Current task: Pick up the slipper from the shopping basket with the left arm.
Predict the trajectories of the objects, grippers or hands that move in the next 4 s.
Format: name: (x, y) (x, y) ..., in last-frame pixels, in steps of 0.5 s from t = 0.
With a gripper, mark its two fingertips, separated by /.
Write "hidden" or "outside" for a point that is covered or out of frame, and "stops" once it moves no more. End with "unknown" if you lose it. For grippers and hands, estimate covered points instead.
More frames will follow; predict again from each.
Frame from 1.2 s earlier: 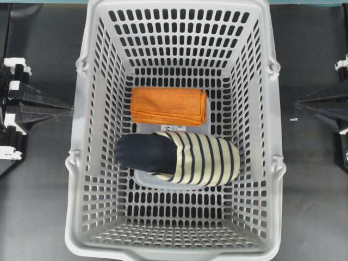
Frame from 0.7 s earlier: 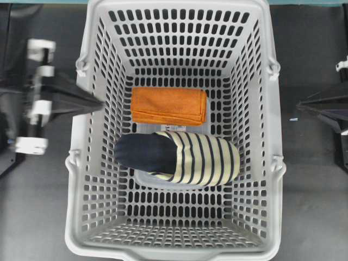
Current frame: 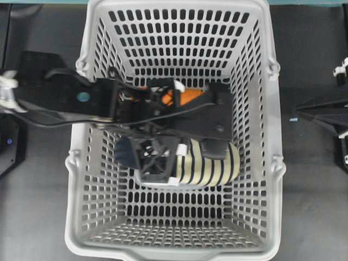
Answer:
striped slipper with navy insole: (177, 158) (177, 158) (178, 155) (178, 153) (179, 150) (184, 145) (174, 144) (172, 147) (171, 150)
robot's left gripper: (195, 144)/(195, 148) (204, 134)/(200, 177) (196, 142)/(192, 182) (197, 156)/(196, 160) (205, 140)/(205, 146) (211, 135)/(210, 142) (196, 136)/(195, 142) (197, 137)/(196, 143) (200, 144)/(198, 150)

